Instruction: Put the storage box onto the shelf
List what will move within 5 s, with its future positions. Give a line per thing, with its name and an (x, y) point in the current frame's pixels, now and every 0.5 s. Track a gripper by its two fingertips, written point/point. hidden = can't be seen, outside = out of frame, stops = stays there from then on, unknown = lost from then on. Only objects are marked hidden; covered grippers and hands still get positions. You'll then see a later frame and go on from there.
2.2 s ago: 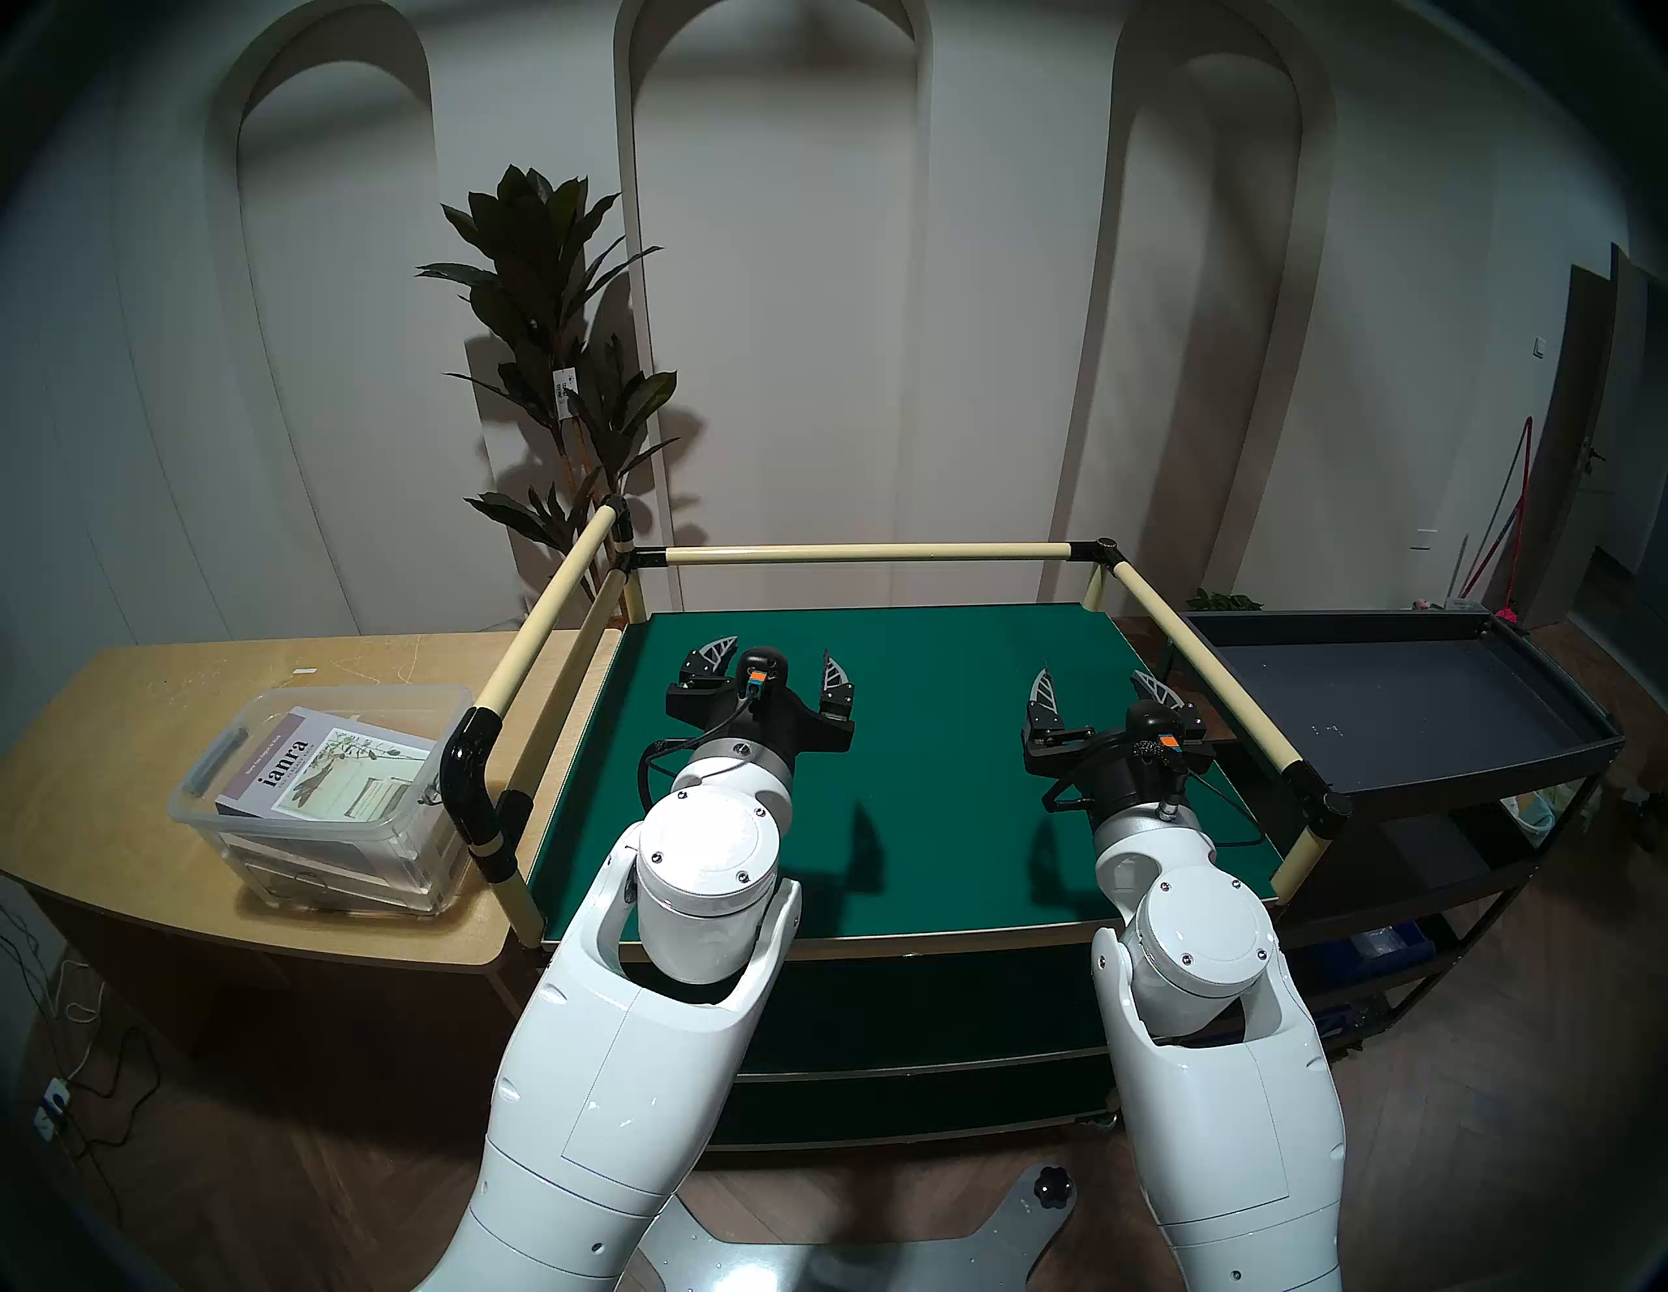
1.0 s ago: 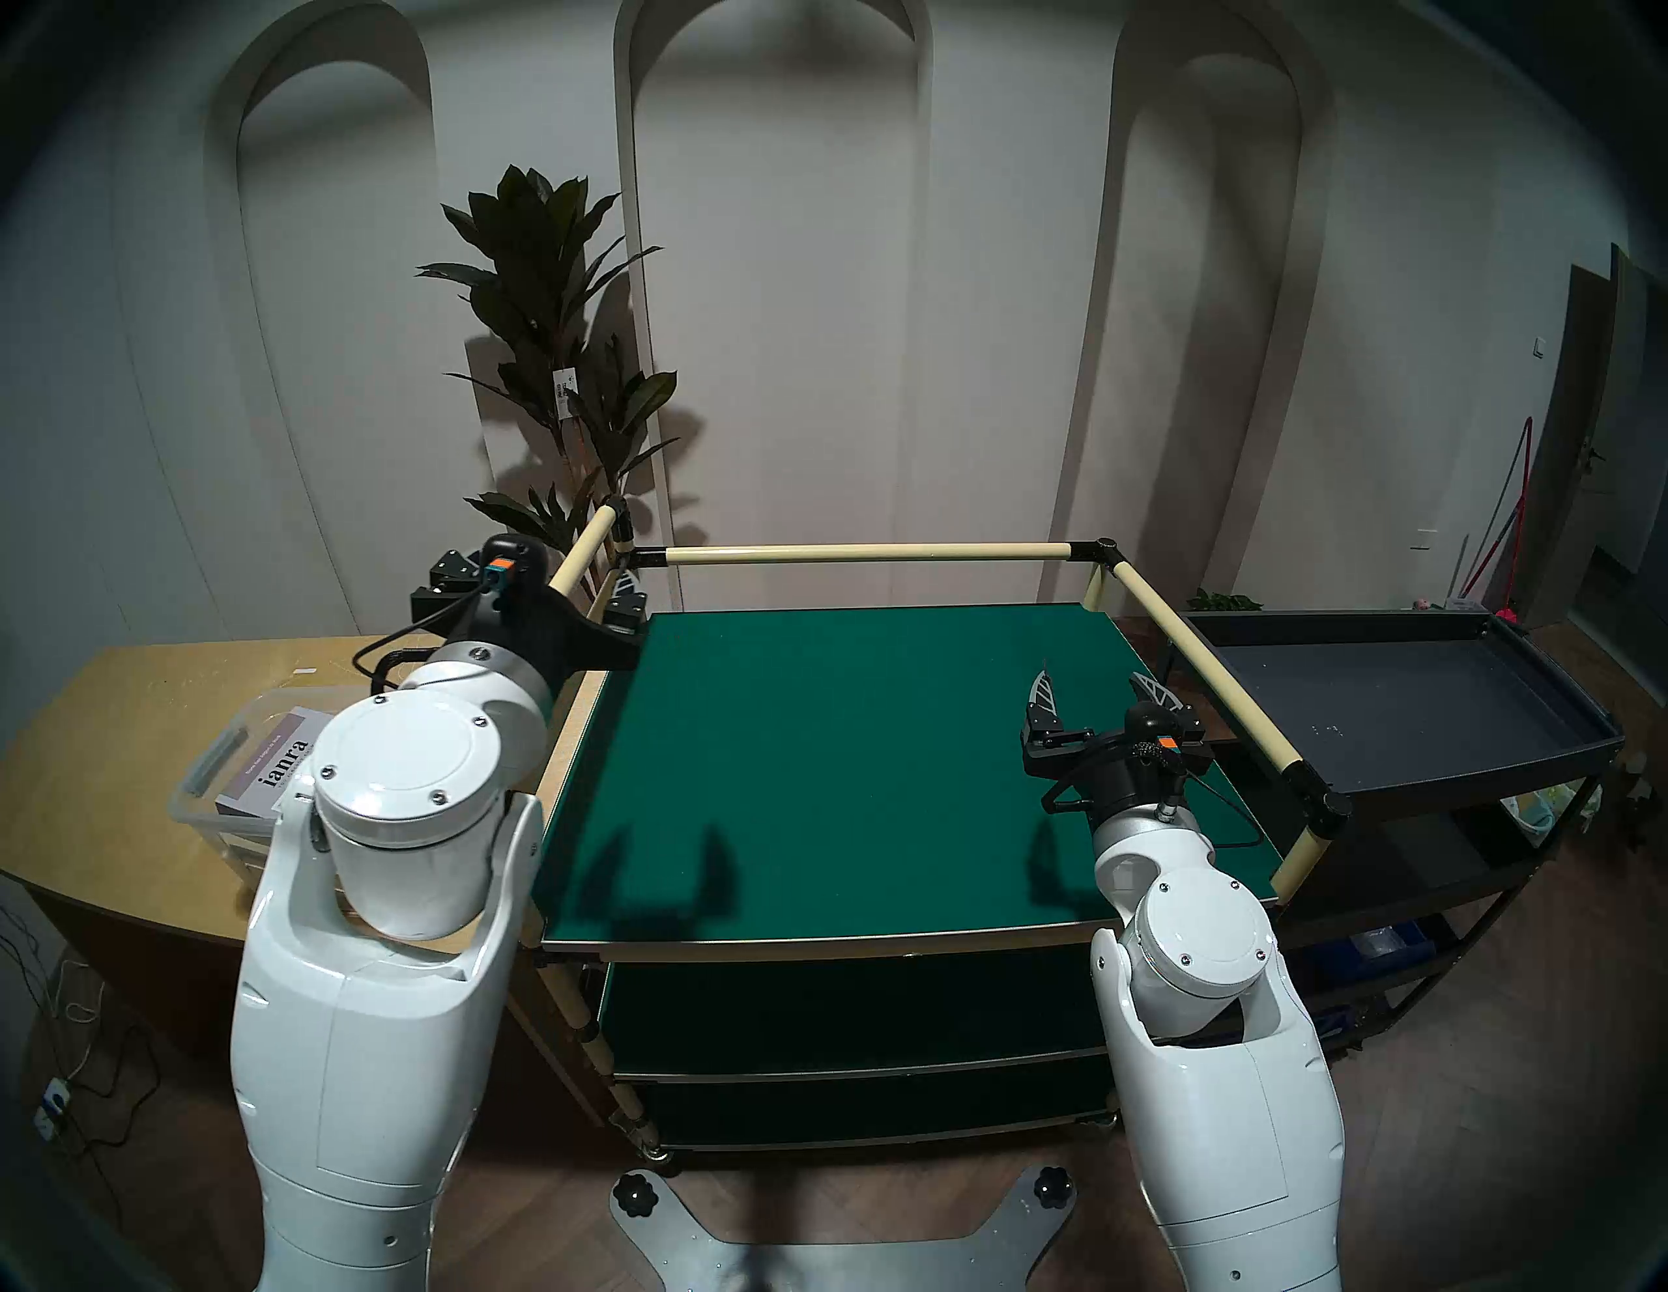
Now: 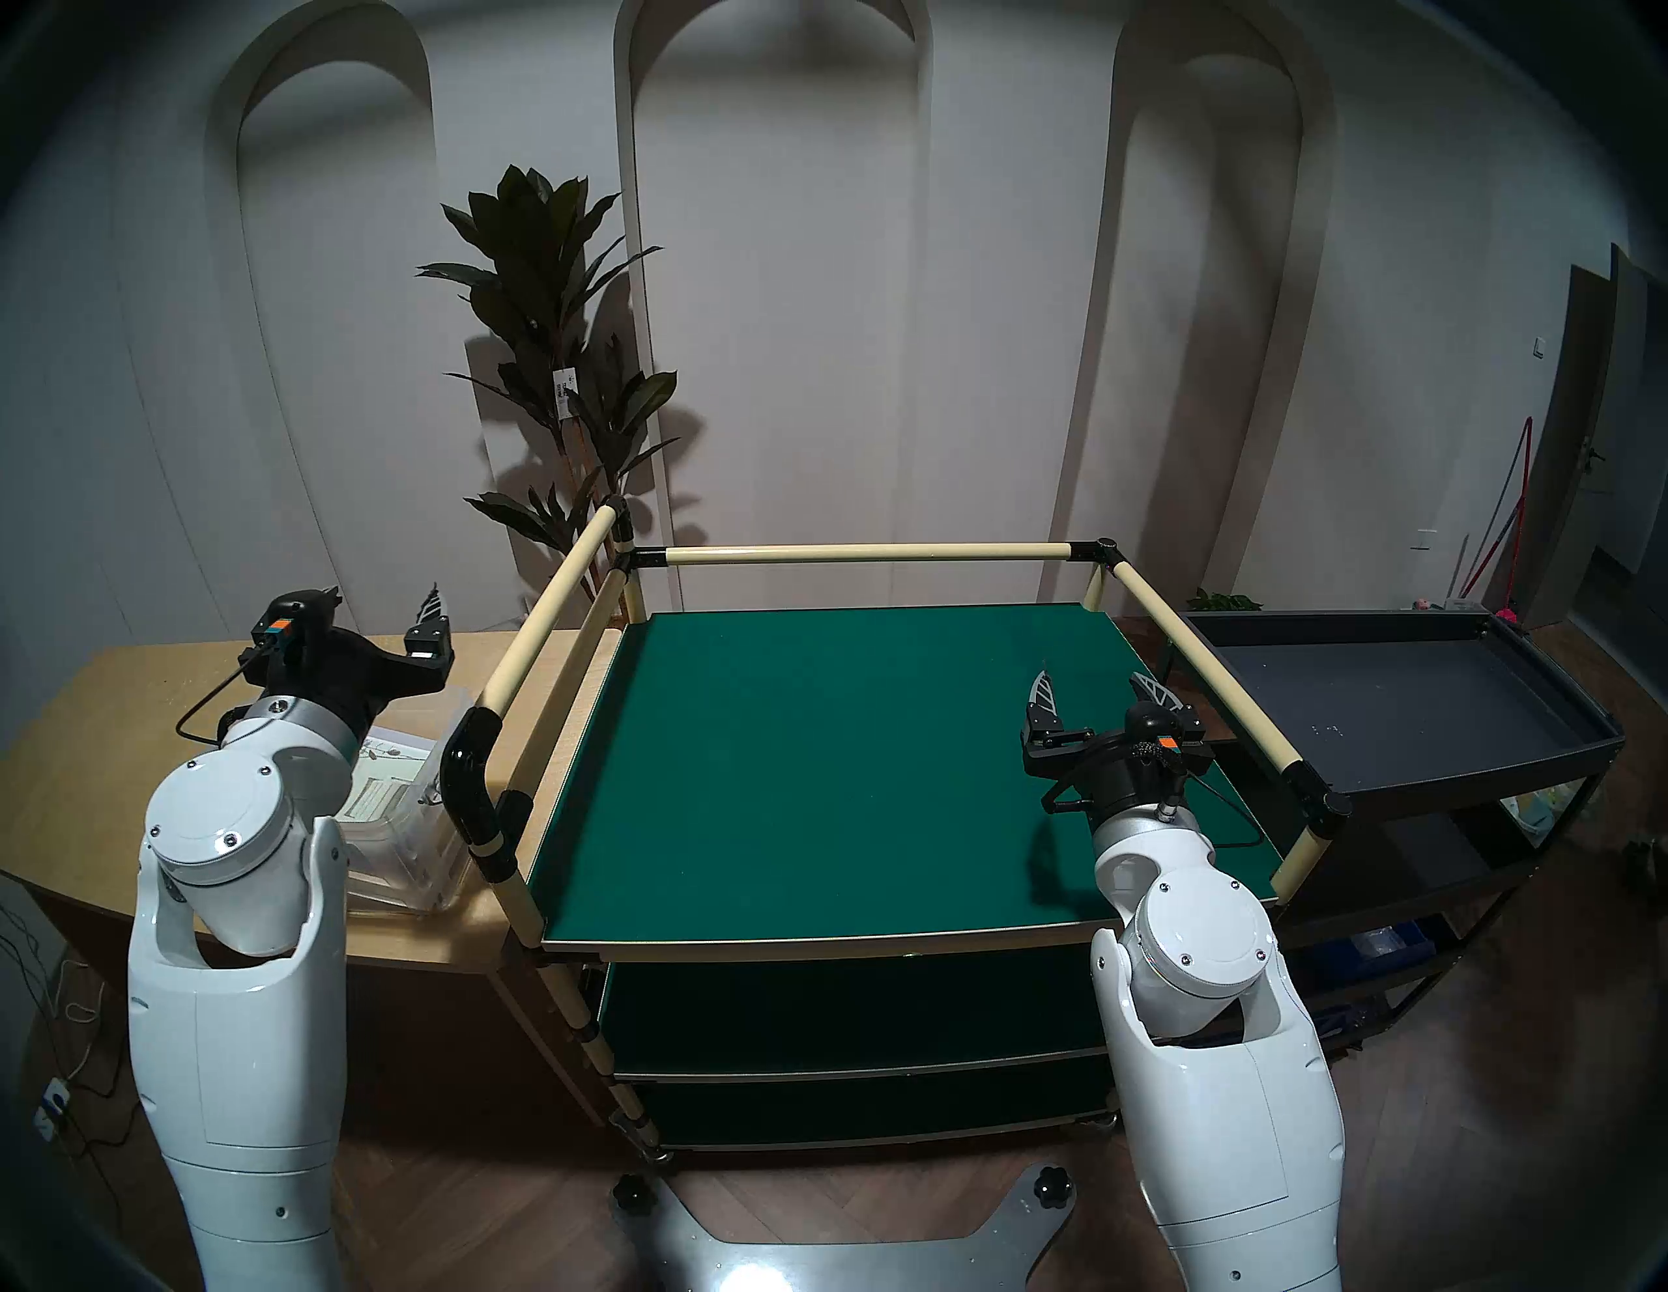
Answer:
robot's left gripper: (325, 591)/(421, 596) (278, 604)/(362, 615) (275, 617)/(354, 629) (243, 603)/(320, 616) (240, 606)/(310, 627) (257, 604)/(318, 647) (285, 631)/(326, 695) (270, 711)/(286, 785) (259, 731)/(250, 812) (275, 740)/(249, 822) (283, 774)/(251, 854)

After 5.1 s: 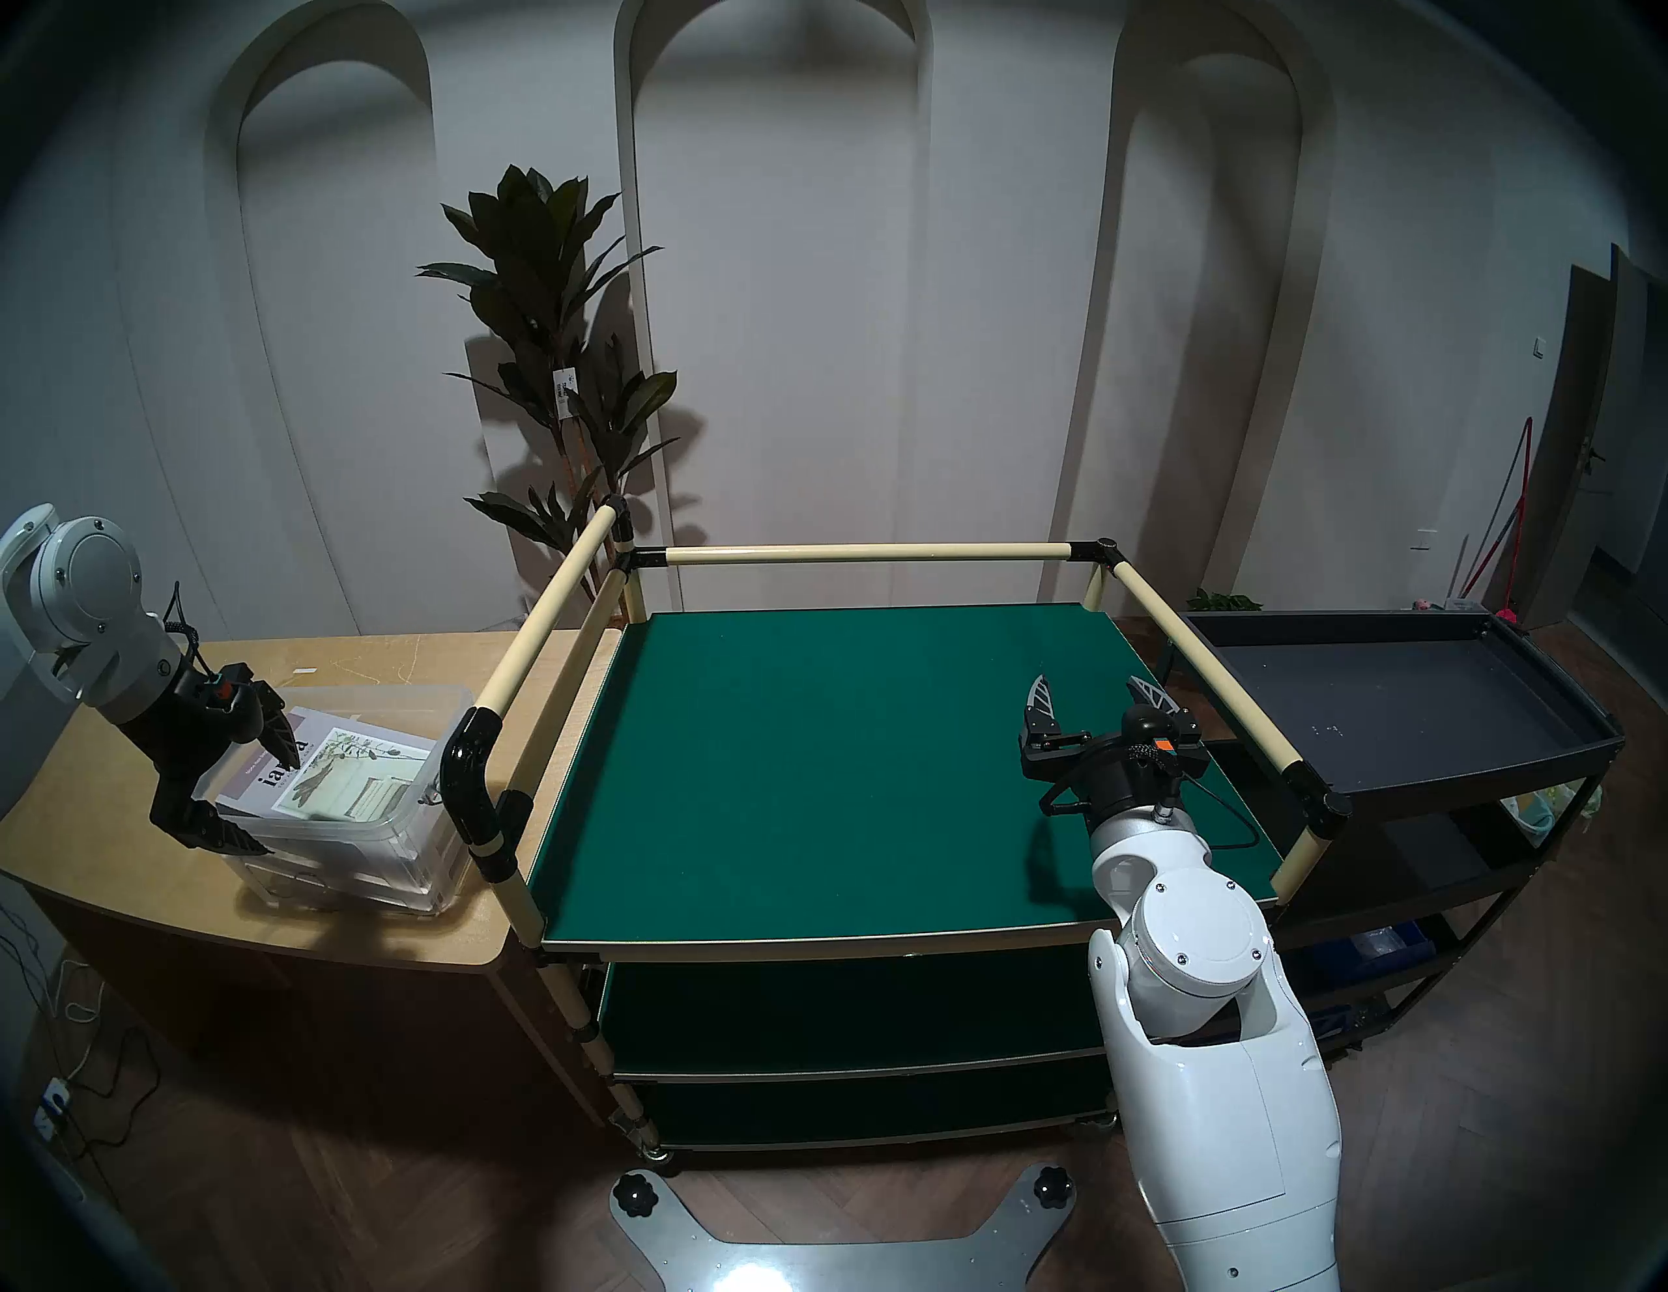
robot's left gripper: (284, 780)/(251, 860) (287, 804)/(253, 882) (298, 827)/(264, 901) (315, 831)/(281, 903) (315, 832)/(275, 902) (306, 852)/(260, 922) (294, 851)/(247, 923) (298, 856)/(250, 928) (301, 892)/(254, 964) (313, 887)/(270, 955) (332, 878)/(289, 943)

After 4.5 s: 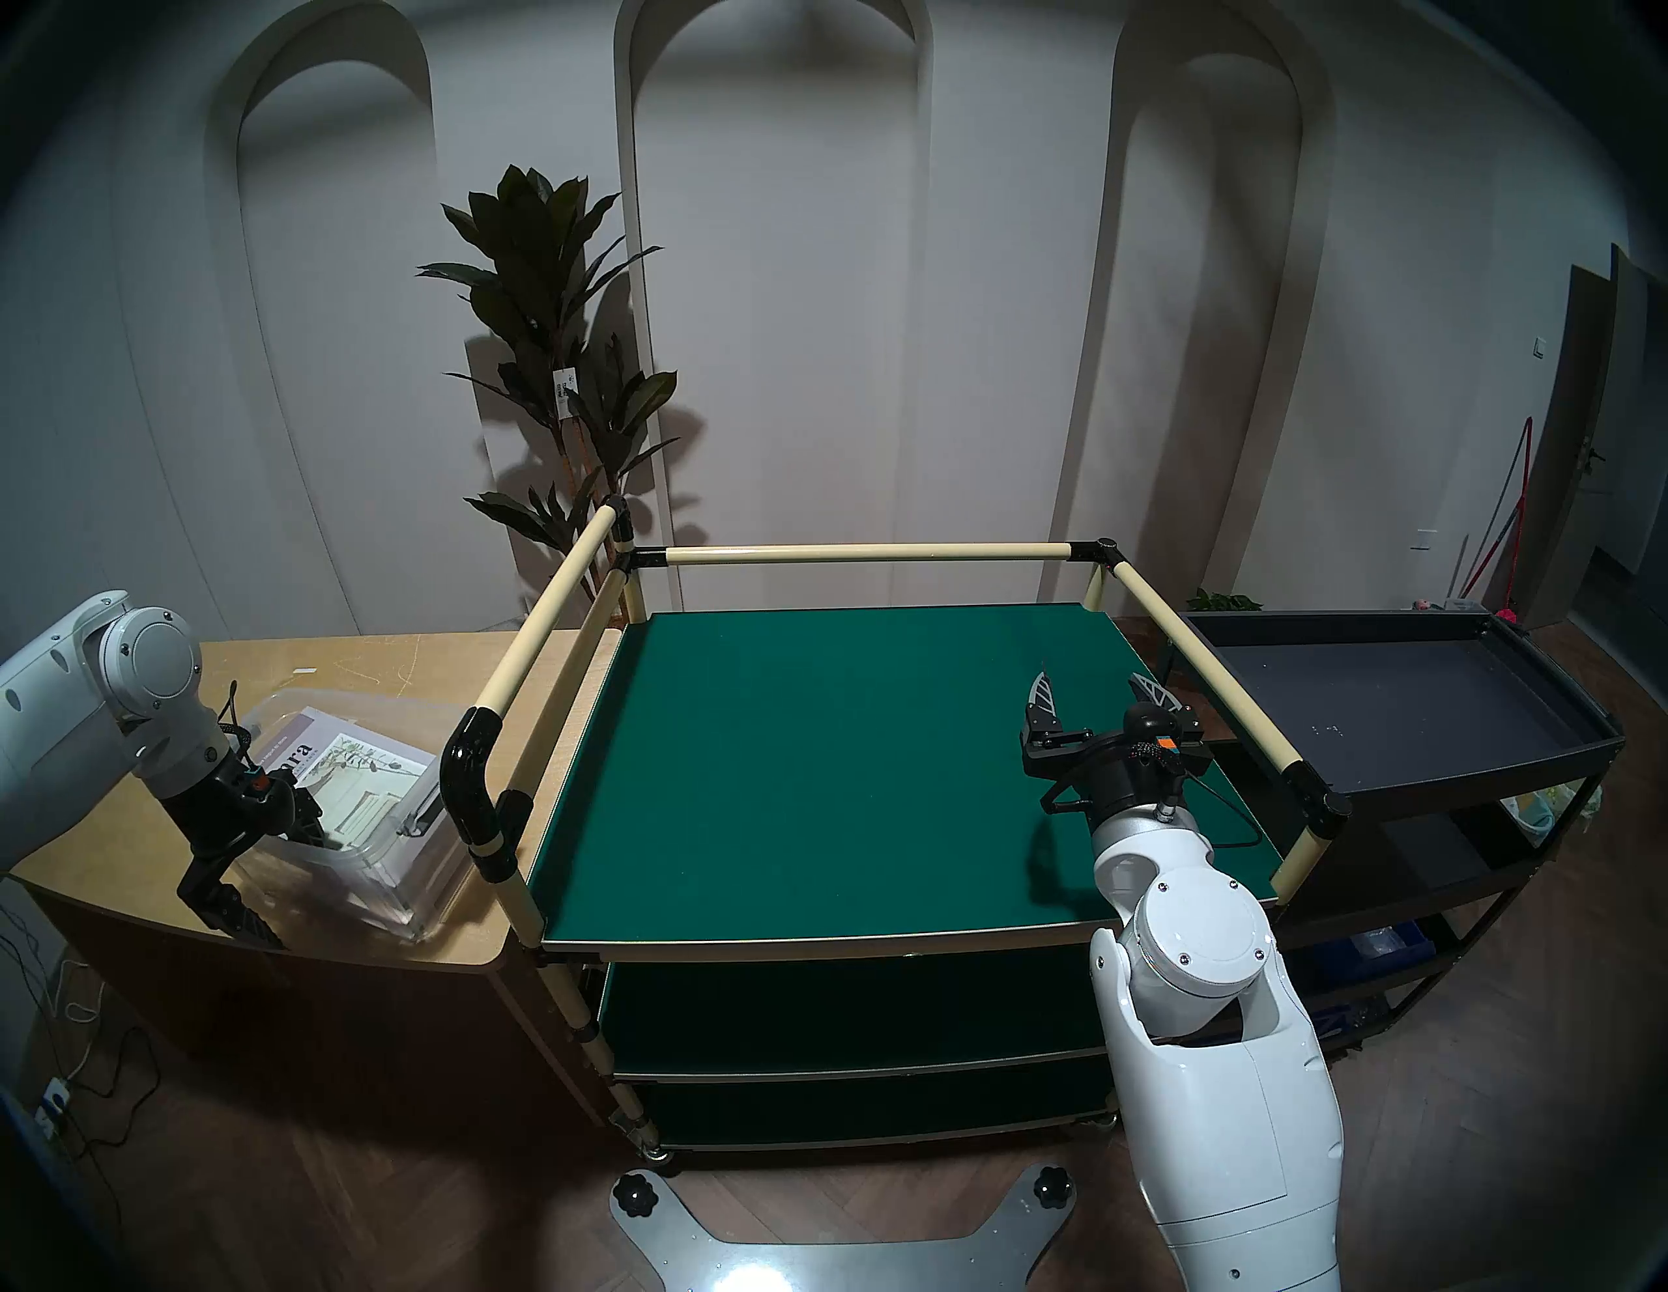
clear plastic storage box with books: (349, 810) (360, 789) (357, 800) (344, 792) (328, 779) (306, 733) (309, 650) (313, 567) (326, 492) (399, 466) (513, 469)
robot's left gripper: (313, 887)/(270, 955) (332, 878)/(289, 943) (322, 898)/(310, 917) (333, 892)/(324, 911) (315, 829)/(309, 846) (298, 776)/(293, 793) (288, 680)/(283, 699) (293, 583)/(289, 603) (338, 514)/(336, 534) (421, 485)/(419, 505) (548, 482)/(546, 500)

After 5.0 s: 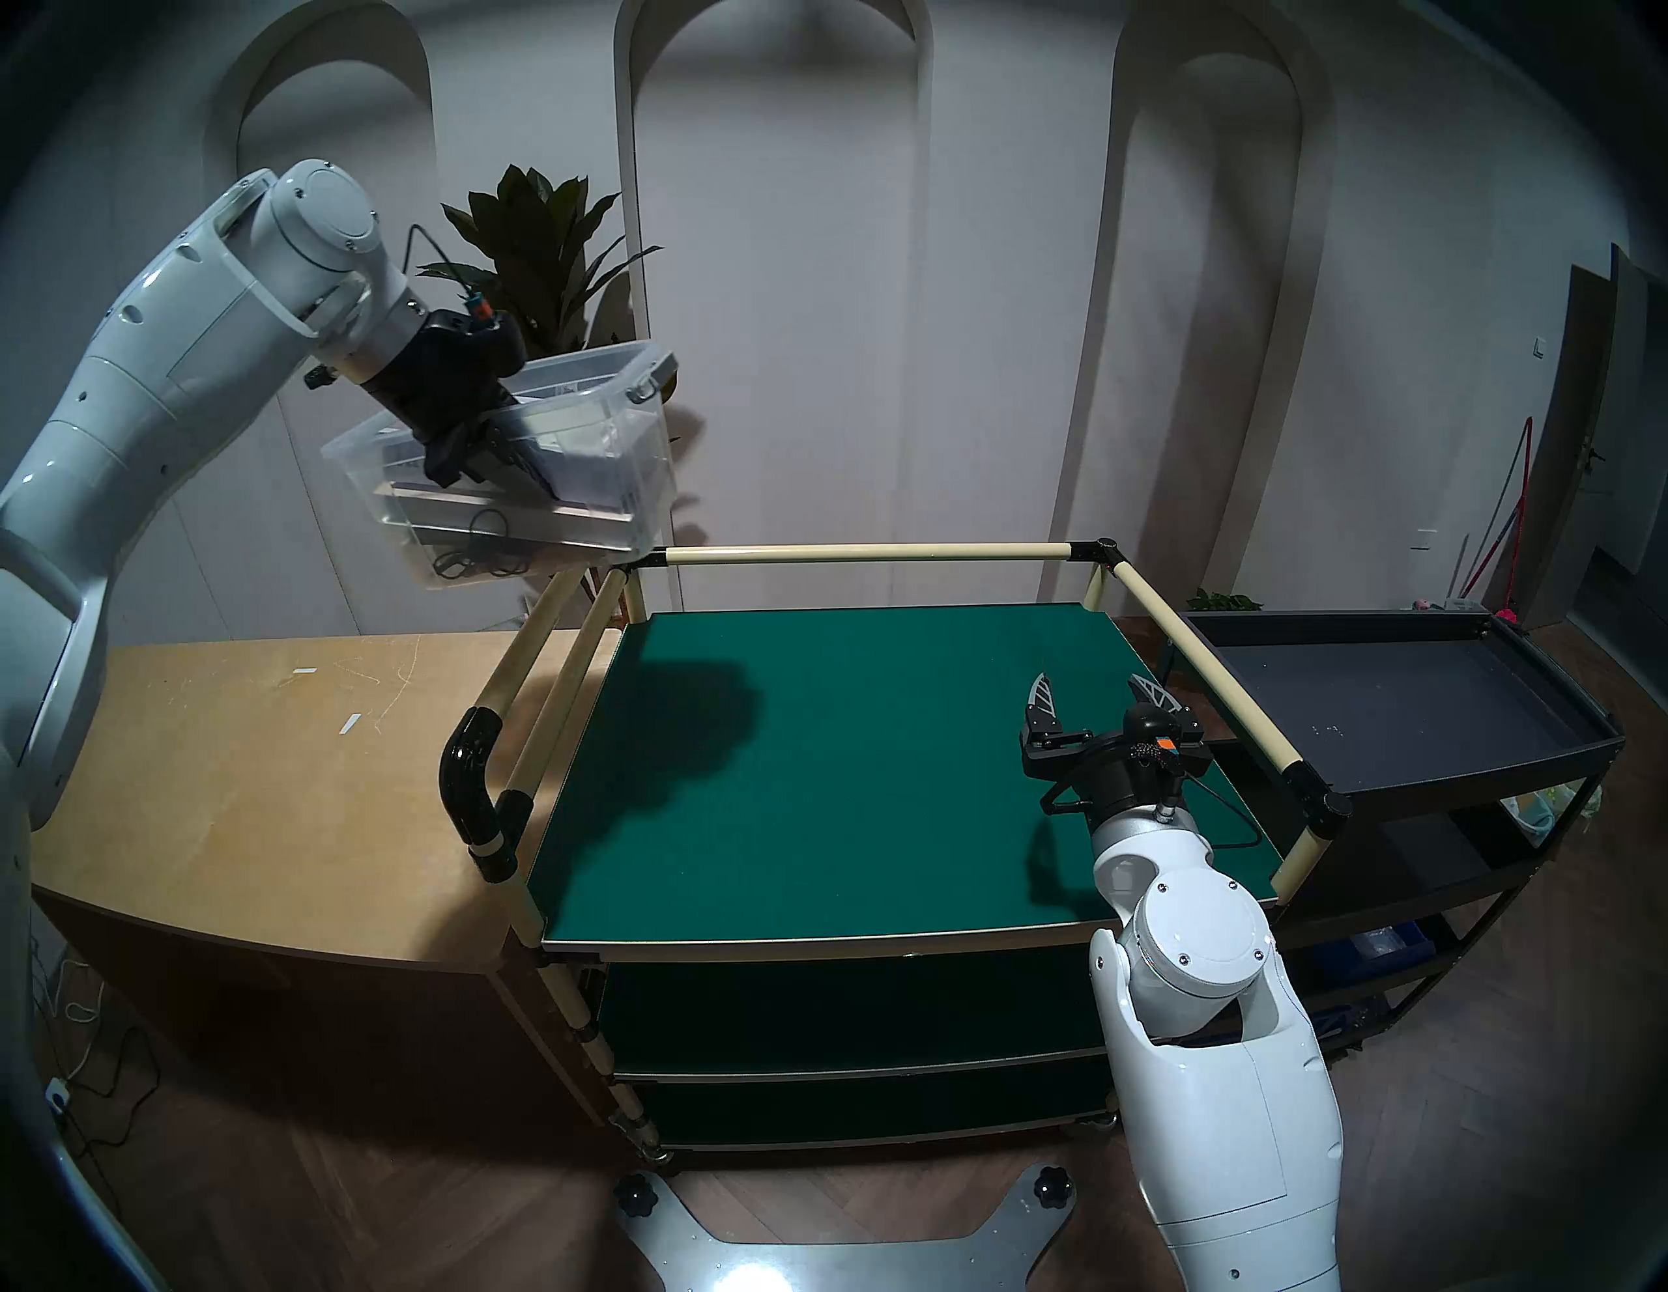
clear plastic storage box with books: (513, 469) (618, 485) (713, 499) (761, 514) (799, 529) (830, 543) (851, 564) (861, 593) (862, 627) (862, 654) (871, 659)
robot's left gripper: (548, 482)/(546, 500) (674, 498)/(672, 516) (761, 509)/(761, 526) (812, 523)/(815, 539) (850, 540)/(854, 556) (883, 552)/(888, 569) (902, 576)/(907, 592) (906, 608)/(911, 624) (903, 652)/(908, 668) (903, 681)/(907, 697) (913, 694)/(917, 711)

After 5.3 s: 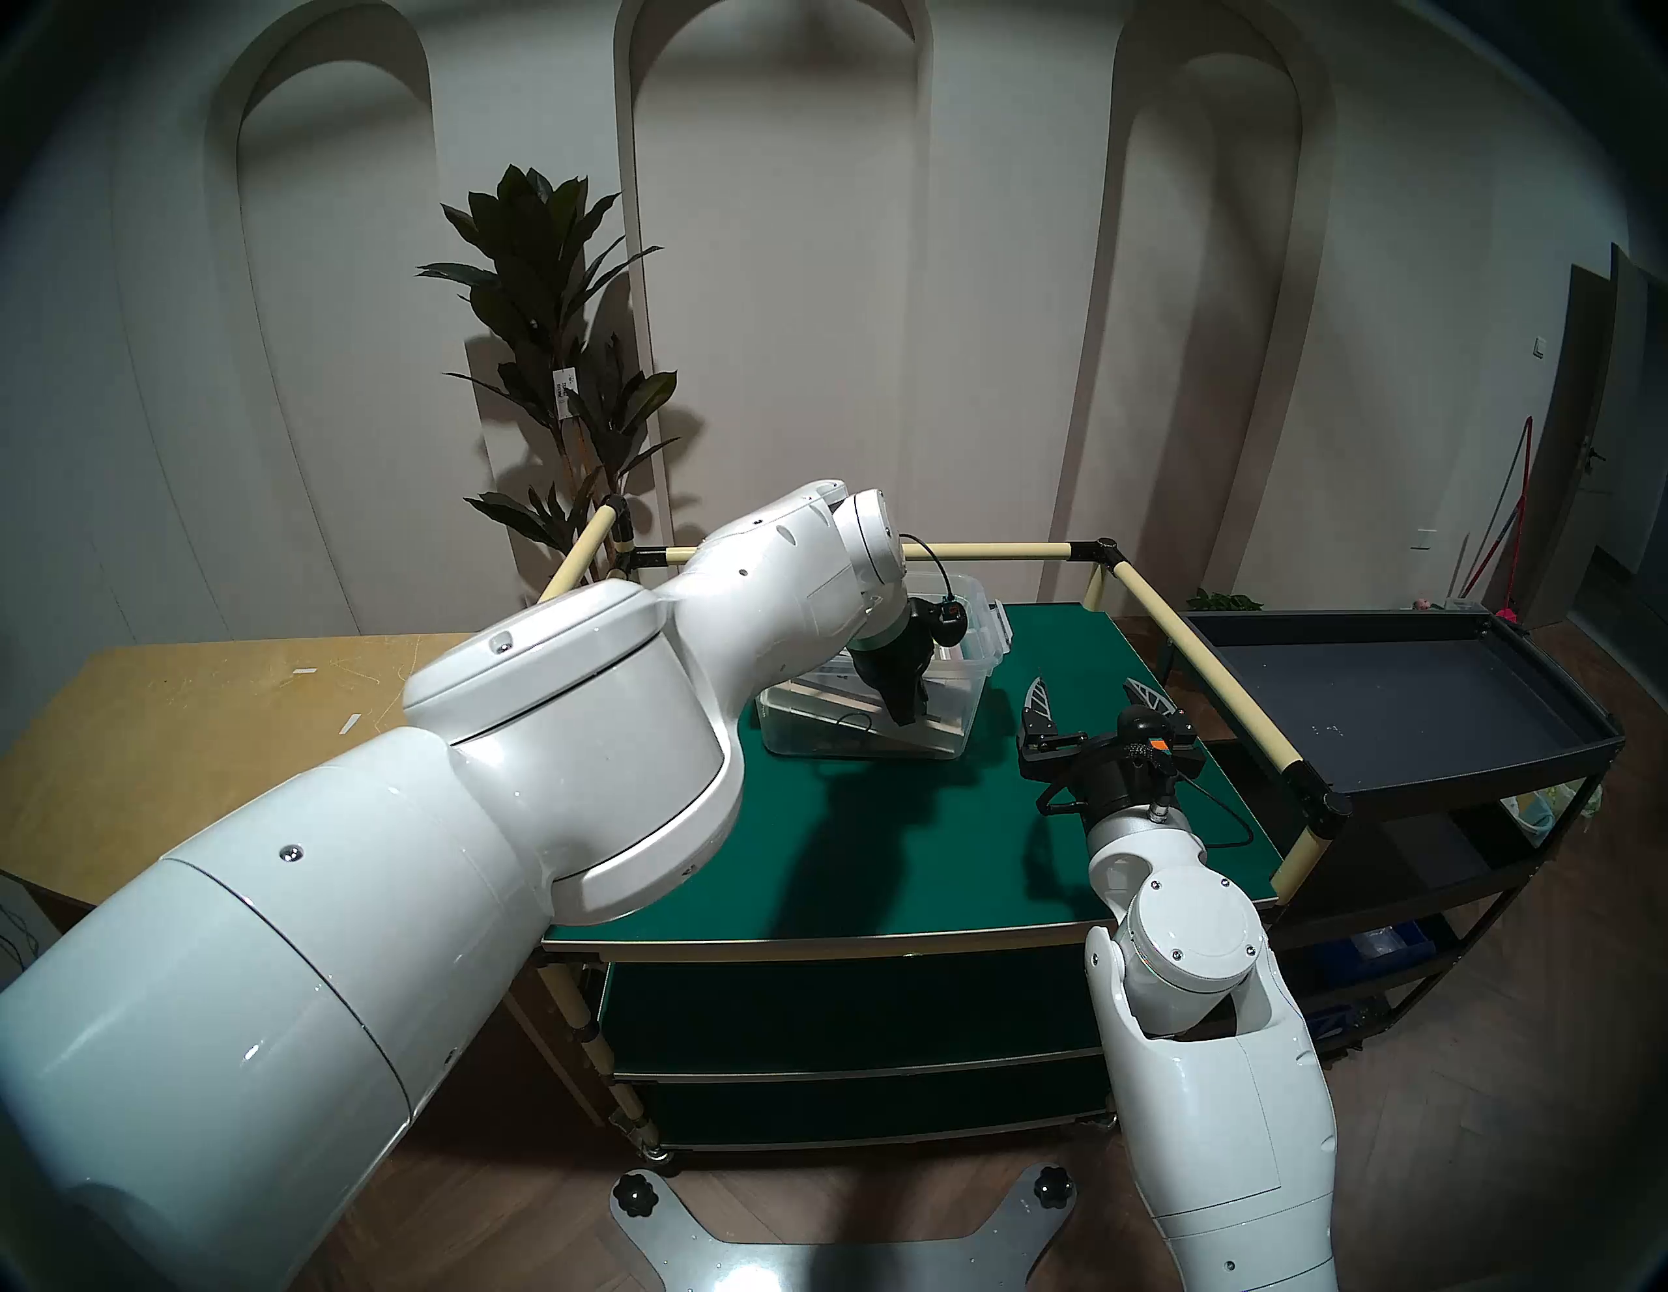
robot's left gripper: (916, 696)/(919, 713) (925, 696)/(928, 713) (927, 661)/(932, 721) (979, 574)/(984, 637) (969, 348)/(993, 416) (873, 227)/(924, 281) (919, 266)/(977, 312) (928, 210)/(993, 257) (754, 237)/(820, 276) (663, 359)/(726, 393) (631, 454)/(691, 487)

